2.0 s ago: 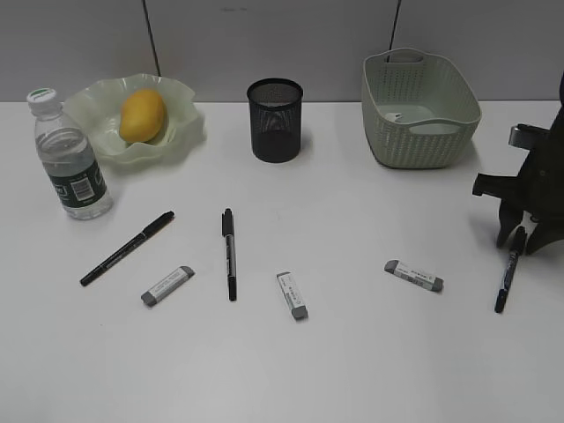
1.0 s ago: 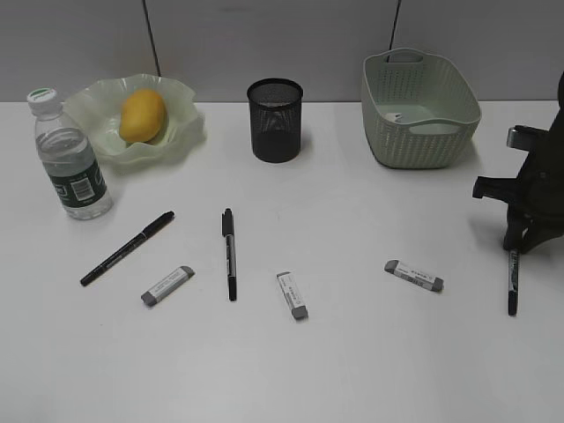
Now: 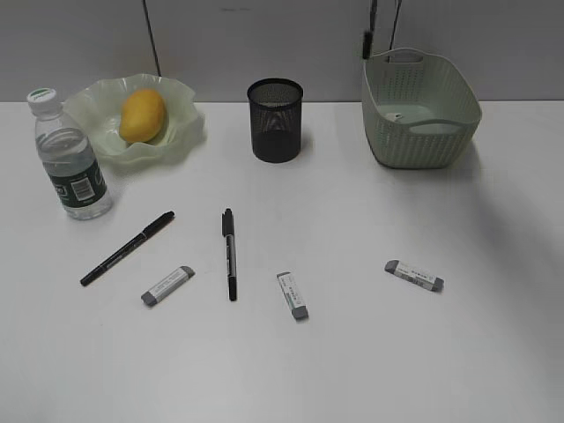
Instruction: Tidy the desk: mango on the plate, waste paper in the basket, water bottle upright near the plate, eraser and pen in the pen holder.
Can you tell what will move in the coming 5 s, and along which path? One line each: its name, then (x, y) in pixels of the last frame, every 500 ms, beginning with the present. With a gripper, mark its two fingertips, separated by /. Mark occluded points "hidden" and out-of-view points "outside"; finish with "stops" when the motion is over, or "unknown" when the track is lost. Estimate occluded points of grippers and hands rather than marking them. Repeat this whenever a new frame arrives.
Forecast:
black marker pen: (373, 11) (293, 19) (276, 60) (277, 82) (279, 104) stops
robot's left gripper: outside outside outside outside outside outside outside outside outside (43, 142)/(81, 158) (121, 172)/(150, 188)
robot's right gripper: outside outside (271, 29)/(284, 28) (264, 44)/(294, 40) (313, 95)/(346, 87) (405, 132)/(442, 124) (540, 223)/outside outside outside stops

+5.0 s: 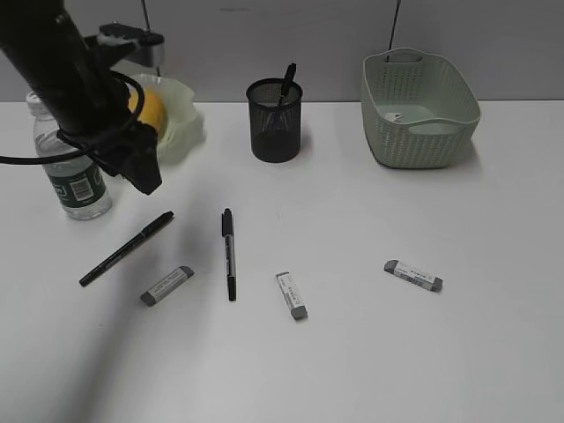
black marker pen: (127, 249) (127, 249) (127, 249) (127, 248) (132, 233) (181, 136) (241, 34) (264, 40) (271, 87) (274, 109) (274, 109)
robot's left gripper: (119, 169)/(149, 185) (137, 202)/(163, 217) (145, 216)/(166, 229) (146, 223)/(162, 233) (150, 226)/(156, 230) (195, 112)/(203, 114) outside (265, 6)/(273, 5) (264, 43)/(284, 42) (254, 39)/(280, 43) (187, 65)/(215, 72)

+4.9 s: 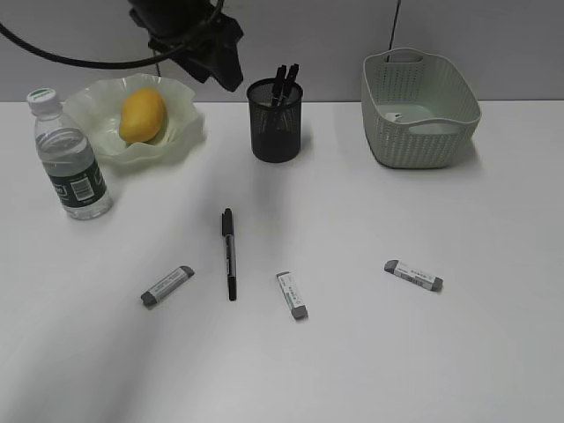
robot's left gripper: (206, 75)/(233, 83) (77, 76)/(110, 83) outside outside stops
robot's right gripper: outside outside outside outside outside outside (368, 157)/(408, 149) (244, 182)/(282, 178) (211, 210)/(244, 206) (215, 215)/(245, 209) (213, 222)/(238, 218)

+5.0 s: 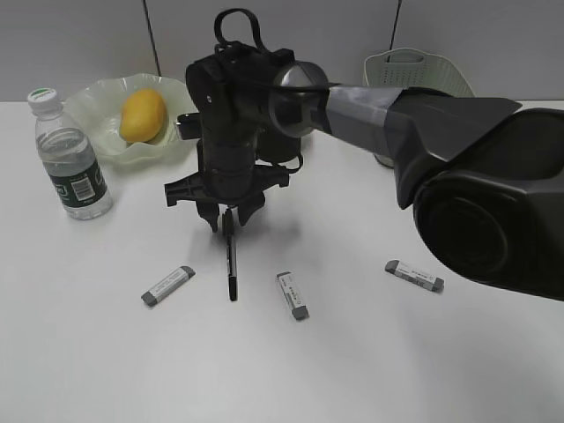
black marker pen: (230, 254) (230, 252) (220, 195) (216, 104) (239, 76) (316, 39) (296, 45) (283, 61) (279, 81) (280, 105) (282, 110)
robot's right gripper: (213, 222)/(238, 218) (217, 227)/(234, 224) (201, 172)/(212, 170) (201, 46)/(213, 44) (207, 33)/(218, 30) outside outside outside (276, 2)/outside (269, 36)/(291, 31) (308, 54)/(333, 46)

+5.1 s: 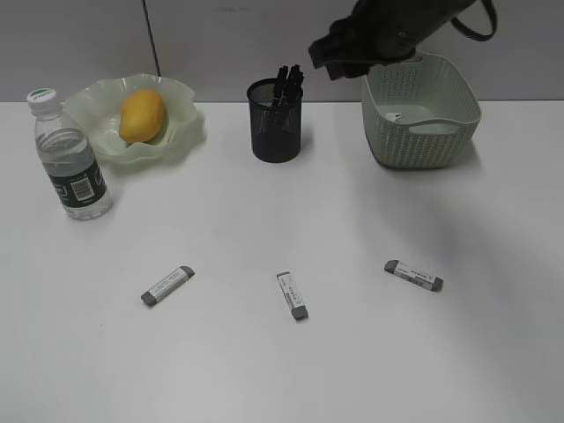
grey eraser in white sleeve: (167, 286) (167, 286) (167, 286) (167, 286) (167, 286) (167, 286) (167, 286) (167, 286) (169, 265) (218, 146) (272, 31)
robot's left gripper: outside outside outside outside (78, 211)/(108, 226) (142, 243)/(170, 264) (161, 253)/(186, 275) (164, 270)/(184, 288) (167, 275)/(176, 283) (216, 146)/(225, 152) (276, 7)/(287, 10)
robot's right gripper: (331, 67)/(357, 58) (408, 145)/(442, 133) (532, 220)/outside outside outside stops

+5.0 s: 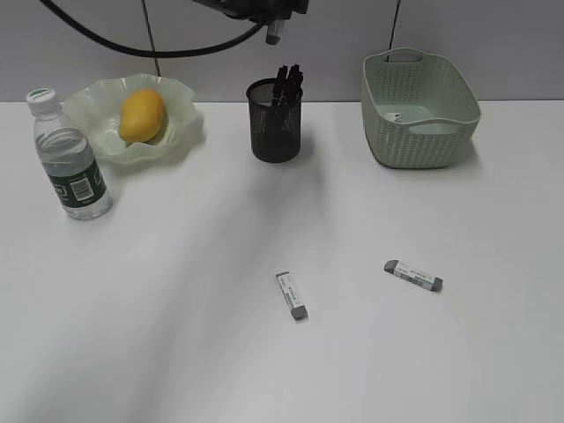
grey eraser in white sleeve: (277, 22) (271, 50) hidden hidden hidden hidden hidden hidden hidden hidden hidden
robot's left gripper: (276, 7)/(288, 9) (269, 41)/(279, 41) (268, 72)/(280, 73) (262, 73)/(284, 75) (189, 106)/(213, 116) (119, 104)/(154, 115) (19, 132)/(63, 144) outside outside stops
robot's right gripper: outside outside outside outside outside outside (525, 317)/(562, 286) (460, 276)/(497, 250) (425, 258)/(455, 232) (404, 270)/(424, 245) (392, 275)/(407, 255)

